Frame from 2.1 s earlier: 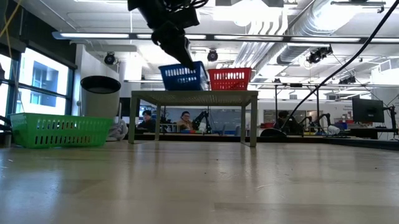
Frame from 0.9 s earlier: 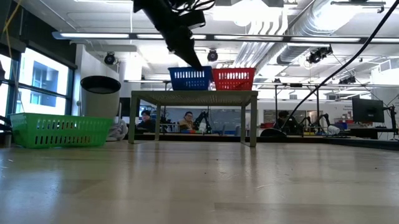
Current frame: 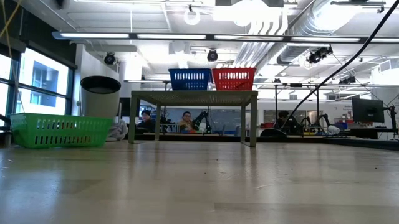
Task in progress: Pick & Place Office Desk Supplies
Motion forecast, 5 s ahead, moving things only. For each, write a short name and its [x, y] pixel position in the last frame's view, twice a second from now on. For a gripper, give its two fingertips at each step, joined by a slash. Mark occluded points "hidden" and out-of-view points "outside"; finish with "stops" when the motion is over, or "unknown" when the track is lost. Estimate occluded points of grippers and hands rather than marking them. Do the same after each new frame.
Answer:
green plastic basket: [61, 131] [61, 131] [61, 131] [61, 131] [59, 131] [54, 131] [49, 131] [44, 103] [83, 76] [118, 58] [137, 68]
robot's left gripper: [72, 7]/outside [54, 30]/[40, 29] [15, 94]/[3, 94] [24, 110]/[14, 110] [34, 118]/[25, 119] [37, 121]/[29, 122] [24, 133]/[22, 134] [15, 105]/[15, 105] [63, 54]/[63, 54] [105, 56]/[105, 56] [129, 67]/[129, 67]

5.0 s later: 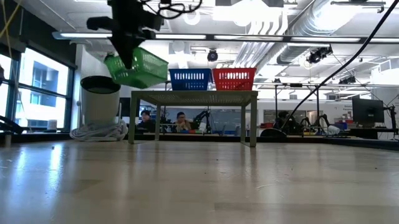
blue plastic basket: [190, 80] [198, 80] stops
red plastic basket: [233, 80] [241, 80] stops
green plastic basket: [137, 68] [153, 73] [155, 73] [156, 73] [158, 74] [158, 75] [158, 75] [158, 75] [158, 77] stops
robot's left gripper: [129, 67]/[129, 67] [146, 73]/[146, 73] [149, 73]/[149, 73] [149, 74]/[149, 74] [156, 75]/[156, 75] [158, 75]/[158, 75] [158, 75]/[158, 75] [158, 75]/[158, 75] [158, 77]/[158, 77] [160, 82]/[160, 82] [162, 77]/[160, 79]

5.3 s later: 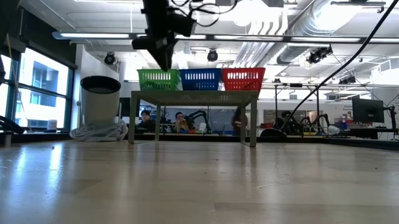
robot's left gripper: [168, 68]/[165, 71] [164, 17]/[162, 20] [107, 6]/[105, 4] [94, 11]/[94, 11] [93, 8]/[93, 8] [88, 31]/[88, 31] [80, 53]/[80, 53] [74, 37]/[74, 37] [89, 43]/[89, 43] [100, 50]/[100, 50] [100, 56]/[100, 56]
robot's right gripper: outside outside outside outside outside outside outside outside [379, 32]/[379, 32] [364, 23]/[364, 23] [348, 36]/[348, 36]

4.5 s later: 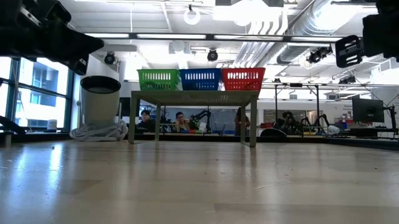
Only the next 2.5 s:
robot's right gripper: [364, 23]/[364, 23] [348, 36]/[348, 36] [325, 49]/[325, 49] stops

